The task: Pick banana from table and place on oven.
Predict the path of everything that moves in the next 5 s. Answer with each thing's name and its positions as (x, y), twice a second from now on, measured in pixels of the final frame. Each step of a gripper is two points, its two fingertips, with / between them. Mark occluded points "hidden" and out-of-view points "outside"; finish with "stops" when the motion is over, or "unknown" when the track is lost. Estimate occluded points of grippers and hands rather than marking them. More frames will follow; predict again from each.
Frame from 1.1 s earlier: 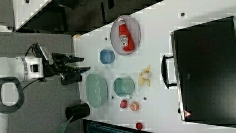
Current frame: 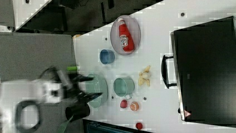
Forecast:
peeled plush banana: (145, 76) (145, 76) (145, 76) (144, 76) (144, 75) (142, 74) (126, 73) (107, 73) (88, 72) (131, 78) (174, 83)
black robot gripper: (93, 78)/(102, 94) (113, 72)/(122, 86) (129, 68)/(138, 80) (136, 74)/(145, 83) (139, 76)/(148, 84) (138, 74)/(143, 78) (121, 74)/(126, 78) (101, 73)/(108, 79) (81, 73)/(90, 79) (114, 75)/(123, 83) (146, 77)/(156, 86)

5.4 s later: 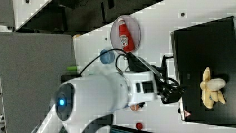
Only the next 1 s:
black robot gripper: (175, 79)/(185, 89) (125, 75)/(137, 90) (95, 73)/(107, 90)

